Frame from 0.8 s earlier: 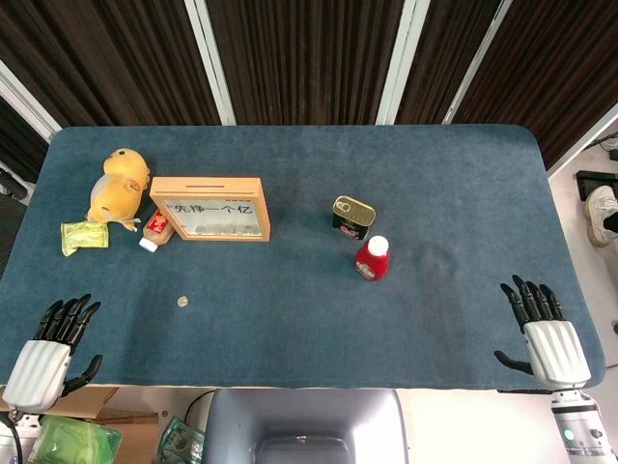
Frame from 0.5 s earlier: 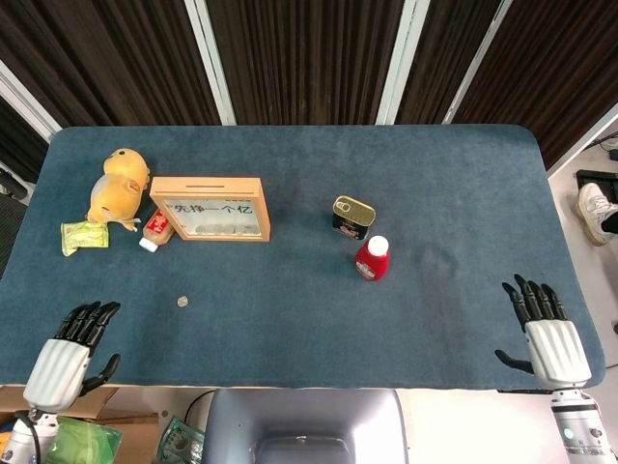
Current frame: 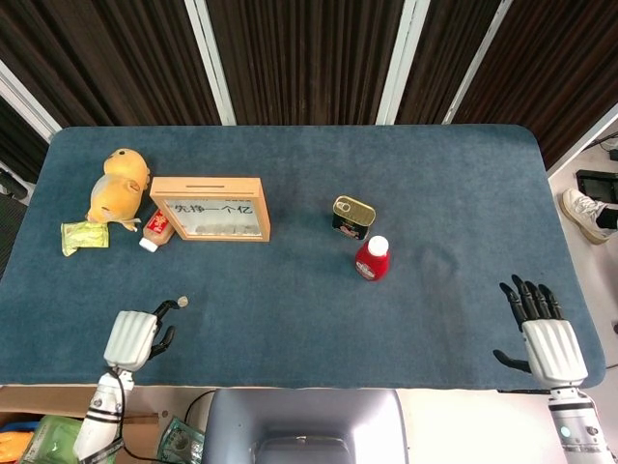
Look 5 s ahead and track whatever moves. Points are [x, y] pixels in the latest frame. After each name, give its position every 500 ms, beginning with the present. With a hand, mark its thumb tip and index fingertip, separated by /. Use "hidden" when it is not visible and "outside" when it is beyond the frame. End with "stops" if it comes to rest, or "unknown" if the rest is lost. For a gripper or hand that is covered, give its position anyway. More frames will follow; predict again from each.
small silver coin: [182, 302] [182, 302] [182, 302] [182, 302] [182, 301] [180, 304] [180, 304] [177, 284] [179, 226] [188, 190] [197, 181]
left hand: [173, 327]/[179, 306] [187, 314]/[192, 296] [188, 312]/[191, 294] [183, 310]/[186, 295] [182, 309]/[184, 295] [180, 307]/[181, 301] [180, 307]/[181, 301] [178, 287]/[178, 281] [181, 228]/[180, 223] [190, 192]/[190, 187] [199, 184]/[199, 178]
right hand: [493, 351]/[500, 283] [491, 352]/[495, 284] [491, 352]/[495, 284] [491, 353]/[494, 286] [491, 354]/[493, 286] [491, 354]/[493, 286] [490, 354]/[493, 287] [492, 353]/[495, 285] [497, 350]/[503, 281] [503, 345]/[513, 276] [508, 341]/[521, 273]

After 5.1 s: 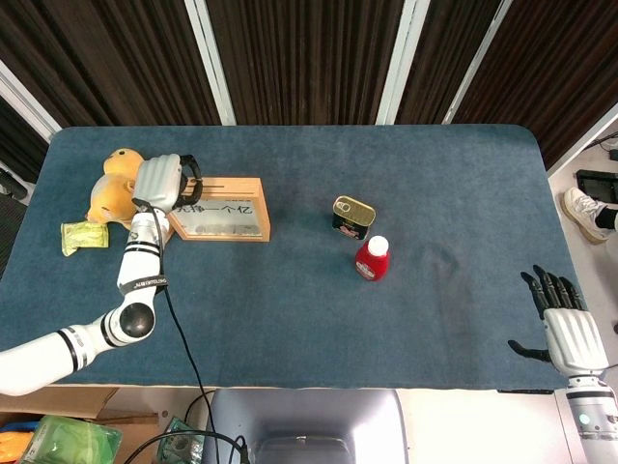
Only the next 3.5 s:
left hand: [200, 184]/[200, 178] [202, 185]/[202, 179] [204, 186]/[204, 181] [205, 187]/[205, 182] [205, 185]/[207, 180] [205, 183]/[209, 176] [195, 206]/[200, 179] [180, 242]/[185, 188]

